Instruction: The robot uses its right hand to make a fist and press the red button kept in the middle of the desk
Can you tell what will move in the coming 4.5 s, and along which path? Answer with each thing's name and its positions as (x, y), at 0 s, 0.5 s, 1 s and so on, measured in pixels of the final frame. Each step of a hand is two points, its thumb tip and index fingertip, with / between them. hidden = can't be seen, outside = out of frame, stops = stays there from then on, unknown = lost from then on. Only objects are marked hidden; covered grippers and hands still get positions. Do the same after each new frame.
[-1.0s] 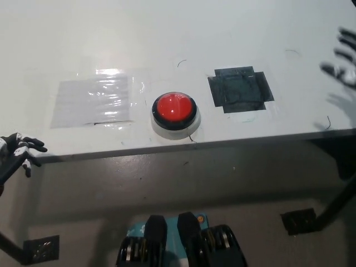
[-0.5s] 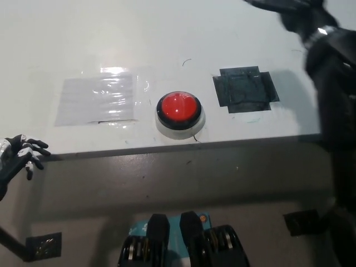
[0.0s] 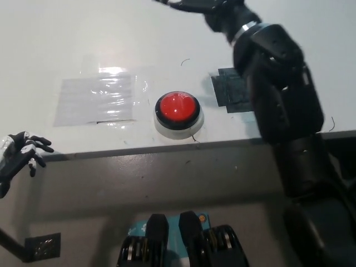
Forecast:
left robot hand: (44, 166)/(53, 151) (46, 162)/(55, 146) (47, 158)/(56, 143) (47, 156)/(56, 140) (46, 154)/(56, 139) (45, 155)/(54, 140) (43, 161)/(52, 147) (42, 166)/(51, 151) (42, 165)/(50, 150) (38, 165)/(46, 150)
right robot hand: (153, 0)/(170, 0) (136, 52)/(155, 34) (146, 83)/(163, 67) (150, 102)/(165, 87) (152, 104)/(166, 89) (155, 104)/(171, 91) (176, 75)/(198, 68) (224, 18)/(248, 12) (313, 70)/(339, 56) (327, 116)/(348, 98)

